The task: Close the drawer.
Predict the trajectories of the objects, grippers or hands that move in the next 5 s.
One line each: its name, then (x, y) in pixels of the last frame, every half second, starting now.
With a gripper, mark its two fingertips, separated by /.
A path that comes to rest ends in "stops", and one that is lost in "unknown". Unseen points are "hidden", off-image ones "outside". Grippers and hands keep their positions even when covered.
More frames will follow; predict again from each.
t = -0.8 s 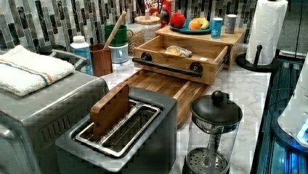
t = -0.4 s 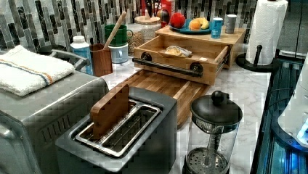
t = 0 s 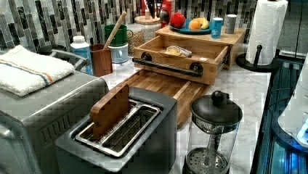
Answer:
wooden drawer with black handle: (180, 59) (180, 59) (180, 59) (180, 59) (180, 59) (181, 58) (182, 57) (184, 56) (189, 52) (194, 48) (197, 45)
black robot gripper: (154, 19)/(160, 15) (157, 27)/(169, 22) (162, 41)/(171, 35) (160, 55)/(162, 51) (150, 64)/(152, 62) (150, 69)/(152, 67) (159, 72)/(161, 69) (168, 74)/(169, 72) (175, 70)/(176, 68) (182, 63)/(183, 61) (185, 60)/(186, 58)

